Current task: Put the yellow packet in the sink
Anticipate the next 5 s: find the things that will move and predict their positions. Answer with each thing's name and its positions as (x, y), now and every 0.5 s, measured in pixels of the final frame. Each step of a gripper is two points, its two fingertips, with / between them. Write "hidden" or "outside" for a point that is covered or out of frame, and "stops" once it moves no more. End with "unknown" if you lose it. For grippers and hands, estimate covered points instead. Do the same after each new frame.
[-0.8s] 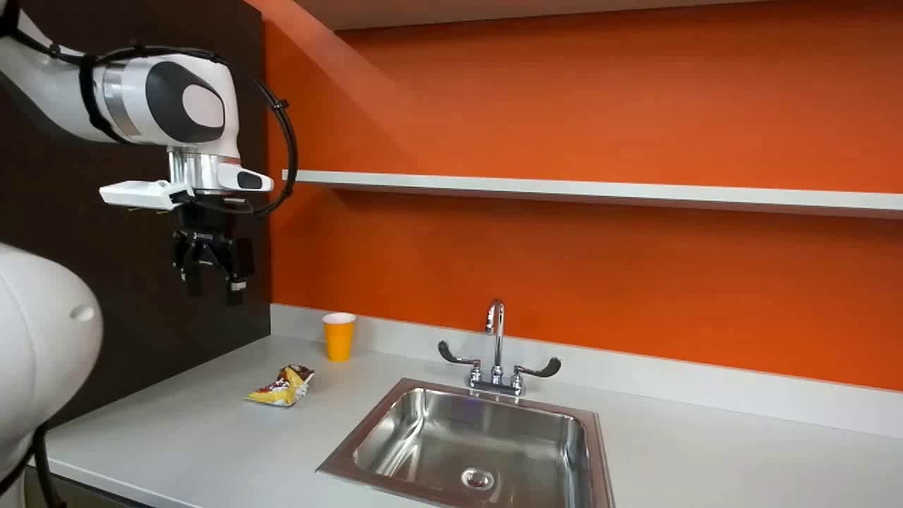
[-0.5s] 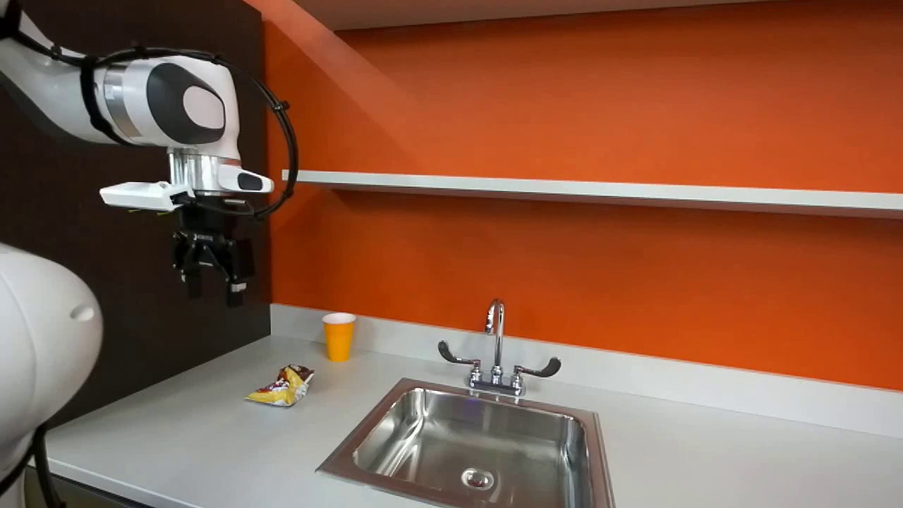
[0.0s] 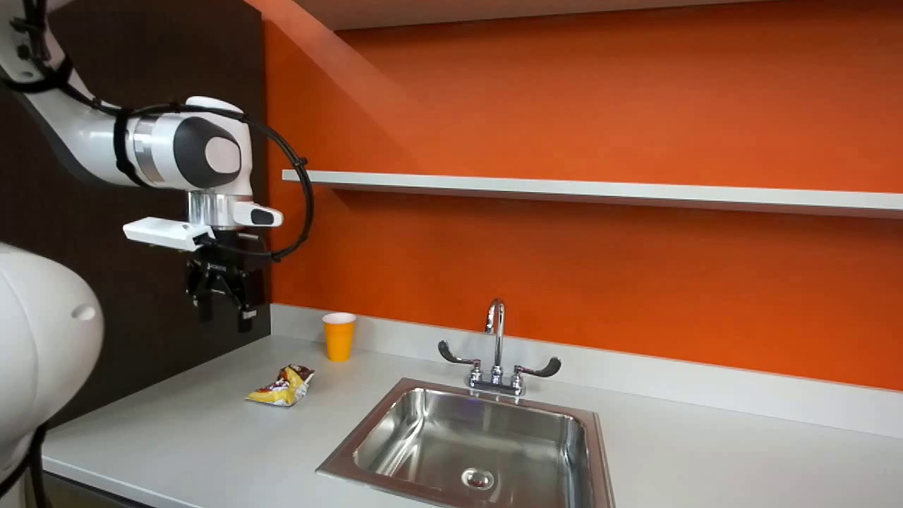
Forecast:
yellow snack packet: (284, 387) (284, 387) (284, 387) (284, 387) (284, 387) (284, 387) (287, 384) (291, 380) (296, 369) (308, 356) (333, 357)
gripper: (247, 329)/(208, 321) (264, 353)/(225, 346) (280, 360)/(242, 355) (291, 369)/(256, 363) (301, 378)/(267, 373) (303, 382)/(274, 379) (297, 382)/(288, 381) (295, 376)/(295, 376) (298, 363)/(297, 363) (309, 346)/(308, 346) (333, 349)/(332, 349)

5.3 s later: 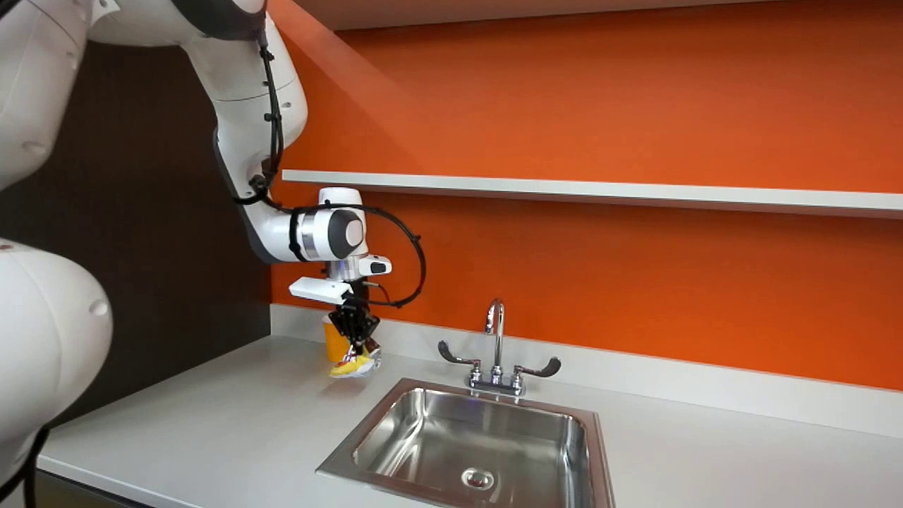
yellow snack packet: (357, 361) (401, 380) (446, 399) (454, 431) (446, 458) (443, 473) stops
gripper: (358, 354)/(357, 354) (404, 369)/(403, 369) (444, 392)/(444, 392) (454, 424)/(454, 424) (445, 451)/(444, 451) (444, 465)/(444, 464) (449, 469)/(440, 462) (455, 456)/(429, 439) (442, 432)/(409, 418) (409, 417)/(373, 407) (376, 400)/(336, 392)

